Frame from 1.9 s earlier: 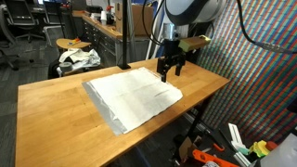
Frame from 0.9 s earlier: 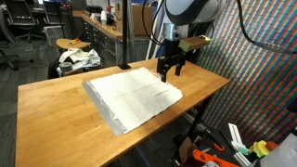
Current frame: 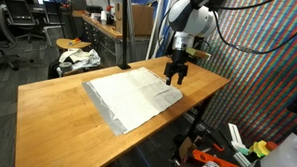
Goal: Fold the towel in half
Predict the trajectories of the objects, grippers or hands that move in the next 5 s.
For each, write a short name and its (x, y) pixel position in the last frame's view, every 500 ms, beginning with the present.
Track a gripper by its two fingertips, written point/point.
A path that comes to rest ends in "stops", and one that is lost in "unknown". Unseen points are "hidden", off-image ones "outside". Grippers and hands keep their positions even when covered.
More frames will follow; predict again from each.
gripper: (179, 84)/(169, 85) (183, 87)/(173, 87) (183, 88)/(173, 88) (181, 90)/(171, 90) (182, 94)/(174, 93) (173, 95)/(171, 94) (170, 92)/(170, 92) (171, 93)/(170, 93) (165, 92)/(165, 92) (158, 85)/(157, 85) (156, 87)/(156, 87)

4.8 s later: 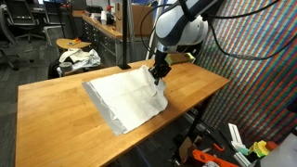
white towel: (131, 96) (129, 98) (127, 99) stops
gripper: (157, 84)/(156, 84) (153, 94)/(153, 94) (141, 100)/(140, 100) (141, 104)/(136, 107) (141, 121)/(129, 134) (145, 100)/(132, 110) (151, 96)/(136, 105) (148, 103)/(134, 113) (146, 107)/(132, 118) (140, 112)/(126, 122) (134, 115)/(128, 119)

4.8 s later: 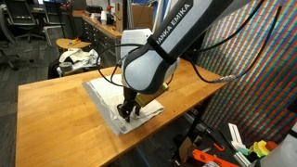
gripper: (137, 114)/(128, 121) (130, 116)/(129, 116) (128, 113)/(127, 113) (132, 114)/(131, 114) (133, 114)/(133, 115) (137, 110)/(134, 112) (143, 107)/(142, 108) (144, 108)/(142, 109) (141, 107)/(140, 108) (134, 117)/(133, 118) (130, 113)/(122, 118)

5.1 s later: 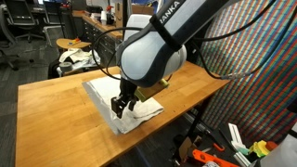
gripper: (130, 110)/(120, 117) (136, 106)/(121, 115) (132, 110)/(125, 114) (130, 111)/(129, 111) (128, 113)/(128, 113) (125, 114)/(124, 114) (124, 110)/(123, 111) (141, 115)/(141, 116) (147, 116)/(146, 116) (148, 114)/(147, 115) (148, 114)/(148, 114)

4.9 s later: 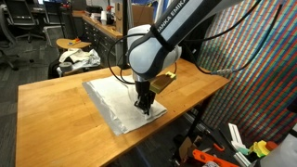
gripper: (148, 114)/(147, 114) (146, 112)/(146, 112) (137, 110)/(137, 110) (128, 114)/(128, 115) (120, 114)/(119, 114) (122, 118)/(121, 119) (121, 109)/(112, 118) (124, 75)/(109, 77) (135, 73)/(122, 73) (145, 77)/(133, 77) (150, 81)/(140, 81)

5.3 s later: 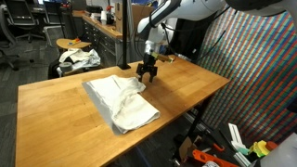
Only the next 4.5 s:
gripper: (151, 83)/(141, 82) (148, 86)/(139, 84) (146, 88)/(137, 86) (144, 89)/(135, 87) (143, 90)/(137, 89) (141, 91)/(139, 91) (139, 89)/(137, 89) (135, 81)/(133, 81) (131, 78)/(128, 78) (139, 80)/(130, 80)

